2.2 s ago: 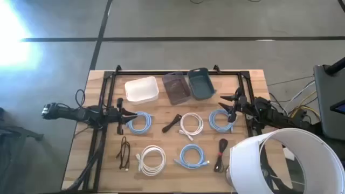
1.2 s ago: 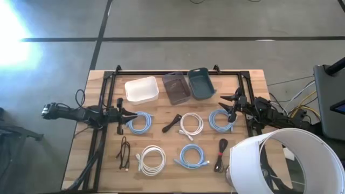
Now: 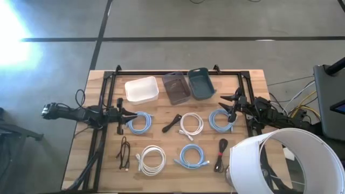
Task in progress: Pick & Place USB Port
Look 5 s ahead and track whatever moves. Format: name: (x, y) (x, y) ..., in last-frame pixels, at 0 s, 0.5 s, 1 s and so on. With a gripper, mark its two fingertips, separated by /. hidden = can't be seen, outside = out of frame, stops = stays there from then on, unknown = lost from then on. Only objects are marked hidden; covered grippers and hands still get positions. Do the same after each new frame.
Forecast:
robot's left gripper: (137, 115)/(137, 117) (137, 115)/(137, 117) (137, 115)/(137, 117) (137, 115)/(137, 117) (137, 115)/(137, 117) (137, 115)/(137, 117) (137, 115)/(137, 116) (137, 110)/(138, 114) (139, 109)/(141, 116) (142, 109)/(145, 115) (142, 112)/(144, 117)
robot's right gripper: (219, 103)/(220, 98) (219, 103)/(220, 98) (219, 103)/(220, 98) (219, 103)/(220, 98) (219, 103)/(220, 98) (219, 102)/(220, 98) (220, 100)/(221, 96) (220, 98)/(221, 94) (216, 102)/(217, 97) (213, 103)/(213, 99) (210, 107)/(210, 101)

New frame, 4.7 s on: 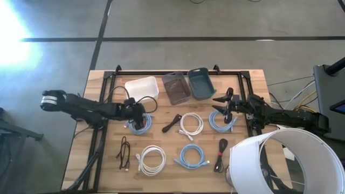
coiled blue cable: (139, 123) (142, 125) (151, 105) (145, 87) (144, 86) (143, 87) stops
robot's left gripper: (142, 110)/(145, 116) (143, 114)/(144, 117) (147, 93)/(148, 94) (133, 75)/(135, 76) (137, 75)/(138, 77) (135, 74)/(137, 78) (137, 74)/(140, 80) (135, 74)/(139, 80) (139, 78)/(142, 85) (144, 79)/(148, 85) (152, 84)/(156, 92)
robot's right gripper: (212, 105)/(212, 100) (209, 107)/(210, 101) (207, 111)/(208, 106) (206, 114)/(206, 109) (205, 114)/(205, 108) (205, 114)/(205, 108) (204, 114)/(205, 108) (214, 115)/(216, 109) (215, 119)/(217, 113) (215, 114)/(216, 108) (217, 115)/(218, 109)

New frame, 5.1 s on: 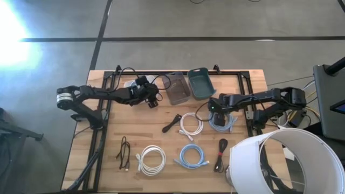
coiled blue cable: (221, 120) (217, 123) (208, 122) (200, 116) (191, 106) (186, 104) (187, 106) (184, 106) (184, 106) (177, 102) (167, 97)
small coiled white cable: (191, 125) (191, 125) (185, 125) (179, 127) stops
bundled black cable: (172, 123) (172, 123) (169, 122) (165, 122) stops
robot's left gripper: (153, 84)/(156, 92) (166, 100)/(168, 107) (173, 108)/(173, 115) (172, 104)/(174, 110) (172, 108)/(175, 114) (180, 109)/(181, 115) (181, 107)/(182, 114) (181, 106)/(183, 112) (181, 108)/(181, 109) (173, 105)/(173, 105) (149, 90)/(150, 90)
robot's right gripper: (217, 116)/(218, 110) (215, 115)/(215, 113) (210, 113)/(210, 113) (203, 107)/(203, 107) (201, 93)/(201, 93) (194, 95)/(194, 95) (194, 97)/(194, 97) (193, 96)/(193, 96) (191, 99)/(192, 99) (192, 104)/(194, 99) (192, 104)/(194, 99)

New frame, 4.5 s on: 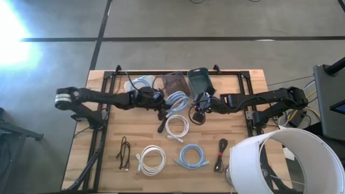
coiled blue cable: (177, 102) (167, 97) (157, 92) (147, 86) (142, 84) stops
small coiled white cable: (177, 127) (177, 127) (177, 127) (177, 127) (177, 127) (177, 127) (177, 127) (177, 127) (177, 127) (177, 126) (177, 112)
robot's left gripper: (173, 105)/(173, 105) (149, 90)/(150, 90) (146, 89)/(146, 89) (144, 88)/(144, 88) (134, 82)/(136, 85) (128, 76)/(133, 81) (125, 74)/(129, 78) (143, 97)/(143, 101) (149, 97)/(149, 102) (153, 105)/(154, 110) (159, 108)/(161, 114)
robot's right gripper: (192, 104)/(194, 99) (192, 104)/(194, 99) (192, 104)/(194, 99) (194, 106)/(196, 101) (194, 106)/(196, 100) (194, 106)/(196, 100) (193, 107)/(196, 101) (184, 116)/(186, 111) (181, 122)/(183, 117) (182, 119)/(182, 119) (181, 98)/(181, 98)

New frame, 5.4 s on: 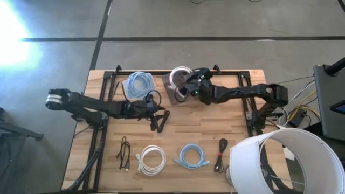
large coiled white cable: (151, 160) (151, 160) (151, 160) (151, 160) (151, 160) (151, 160) (153, 156) (159, 145) (161, 136) (162, 131) (162, 129)
robot's left gripper: (165, 108)/(167, 114) (167, 110)/(168, 116) (167, 112)/(168, 118) (165, 125)/(165, 131) (159, 144)/(157, 149) (155, 147)/(154, 153) (156, 145)/(156, 149) (162, 131)/(162, 132) (163, 124)/(163, 125) stops
robot's right gripper: (190, 73)/(190, 73) (184, 73)/(185, 72) (181, 73)/(184, 71) (187, 78)/(190, 75) (186, 103)/(187, 99) (181, 123)/(181, 119) (176, 124)/(177, 121) (170, 130)/(170, 127) (168, 130)/(169, 127) (170, 129)/(170, 128) (171, 126)/(171, 126)

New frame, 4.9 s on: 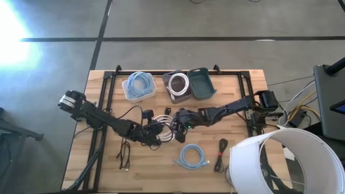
large coiled white cable: (162, 129) (163, 128) (163, 120) (167, 104) (175, 82) (177, 77) (181, 79) (181, 83) stops
robot's left gripper: (164, 123)/(164, 124) (164, 122)/(165, 127) (164, 119)/(166, 126) (160, 114)/(162, 120) stops
robot's right gripper: (170, 128)/(170, 128) (170, 124)/(170, 124) (171, 122)/(171, 122) (169, 104)/(169, 104) (181, 83)/(181, 83) (181, 76)/(181, 76) (183, 84)/(183, 84) (182, 83)/(184, 81) (181, 85)/(184, 81) (193, 133)/(193, 128) (193, 146)/(193, 142)

